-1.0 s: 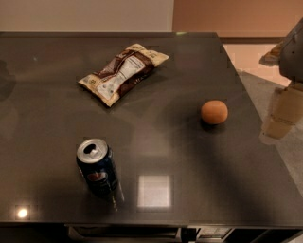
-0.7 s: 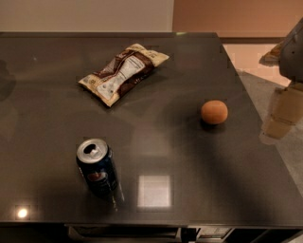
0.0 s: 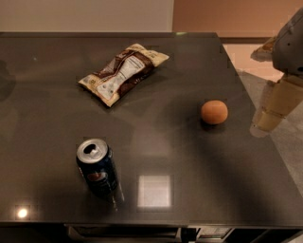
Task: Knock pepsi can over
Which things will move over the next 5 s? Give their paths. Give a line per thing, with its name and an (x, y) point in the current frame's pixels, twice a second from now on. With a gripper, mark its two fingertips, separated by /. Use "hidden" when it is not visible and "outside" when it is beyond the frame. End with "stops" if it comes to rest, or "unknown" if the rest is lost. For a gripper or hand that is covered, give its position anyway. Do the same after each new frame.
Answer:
blue Pepsi can: (97, 167) (97, 167) (97, 167) (97, 167) (97, 167) (97, 167) (97, 167) (97, 167) (97, 167) (102, 162) (107, 156)
robot gripper: (258, 133)/(253, 56) (234, 126)/(230, 52) (209, 122)/(206, 49) (183, 124)/(181, 52) (161, 141)/(153, 67) (142, 161)/(129, 83) (125, 179)/(111, 95) (111, 194)/(96, 105) (103, 201)/(89, 114) (103, 187)/(92, 121) (102, 173)/(95, 128)

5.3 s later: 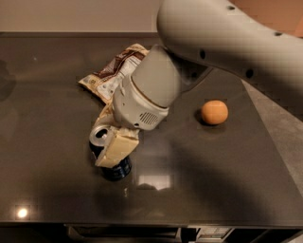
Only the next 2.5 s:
blue Pepsi can: (110, 153) (134, 132) (150, 126) (158, 128) (160, 129) (161, 131)
robot gripper: (102, 164)/(98, 133) (127, 143)/(120, 114) (144, 138)/(134, 110) (153, 142)/(142, 114) (153, 145)/(143, 117) (154, 148)/(145, 120)

